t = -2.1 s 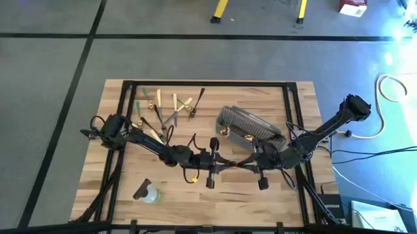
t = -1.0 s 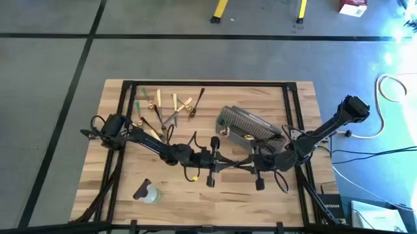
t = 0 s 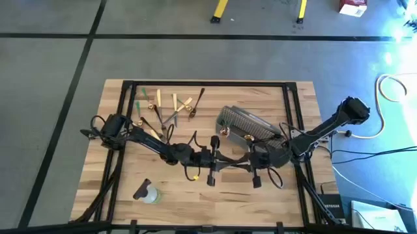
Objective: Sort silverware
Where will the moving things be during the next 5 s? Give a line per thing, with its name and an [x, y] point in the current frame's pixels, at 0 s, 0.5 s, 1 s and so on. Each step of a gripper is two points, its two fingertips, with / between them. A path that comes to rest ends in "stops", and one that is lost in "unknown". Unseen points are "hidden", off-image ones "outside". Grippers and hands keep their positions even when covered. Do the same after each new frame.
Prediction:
dark metal fork: [232, 163] [232, 163] [232, 163] [235, 153] [245, 137] [257, 129] [264, 128] [268, 128] [267, 129] [265, 130] [258, 139]
left gripper: [237, 162]/[237, 161] [237, 162]/[237, 161] [237, 162]/[237, 161] [237, 163]/[237, 161] [237, 163]/[237, 161] [237, 163]/[237, 161] [237, 162]/[237, 160] [235, 158]/[235, 156] [229, 148]/[229, 147] [223, 139]/[223, 138] [214, 137]/[214, 136]
right gripper: [229, 163]/[229, 166] [234, 163]/[234, 165] [237, 164]/[237, 165] [238, 154]/[238, 156] [246, 139]/[246, 141] [254, 131]/[254, 133] [260, 128]/[259, 130] [263, 127]/[262, 129] [263, 127]/[262, 129] [262, 127]/[262, 129] [257, 139]/[257, 141]

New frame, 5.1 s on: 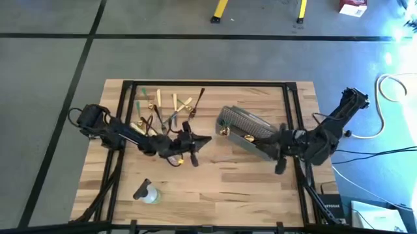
dark metal fork: [255, 144] [264, 164] [269, 157] [270, 148] [270, 146] [271, 145] [272, 144] [271, 143] [266, 142] stops
left gripper: [212, 138]/[212, 137] [209, 151]/[209, 150] [208, 155]/[208, 153] stops
right gripper: [255, 144]/[255, 146] [260, 164]/[261, 169] [265, 159]/[266, 161] [267, 149]/[268, 151] [268, 147]/[269, 149] [269, 144]/[270, 147] [273, 144]/[274, 146] [274, 143]/[274, 146] [266, 144]/[266, 147] stops

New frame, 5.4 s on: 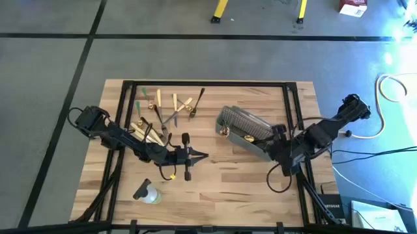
right gripper: [265, 143]/[265, 150] [266, 140]/[266, 148] [263, 139]/[264, 148] [261, 137]/[261, 146] [249, 135]/[251, 148] [247, 136]/[248, 148] [249, 138]/[248, 146] [253, 138]/[249, 145] [259, 135]/[253, 142] stops

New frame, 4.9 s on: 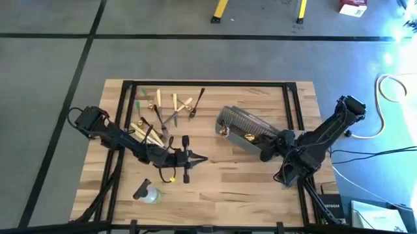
right gripper: [260, 135]/[253, 143] [265, 138]/[259, 145] [272, 139]/[266, 147] [274, 140]/[271, 149] [268, 143]/[267, 151] [266, 143]/[265, 150] [266, 143]/[264, 149] stops

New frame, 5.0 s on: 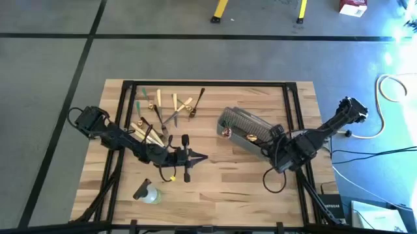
cream-handled knife: [177, 111] [177, 111] [177, 111] [177, 111] [177, 111] [177, 111] [177, 111] [177, 111] [177, 112] [179, 118] [184, 135]
left gripper: [208, 157]/[208, 155] [208, 157]/[208, 155] [208, 156]/[208, 154] [208, 148]/[208, 146] [201, 133]/[199, 133] [189, 124]/[181, 127] [191, 125]/[177, 125] [188, 118]/[178, 118] [185, 115]/[179, 116] [184, 119]/[182, 119] [191, 136]/[189, 135]
right gripper: [263, 142]/[262, 147] [264, 141]/[263, 148] [262, 139]/[261, 147] [256, 134]/[255, 147] [246, 132]/[245, 152] [236, 142]/[237, 160] [235, 147]/[238, 164] [236, 148]/[239, 166] [236, 149]/[239, 166] [239, 145]/[241, 163] [248, 129]/[246, 148]

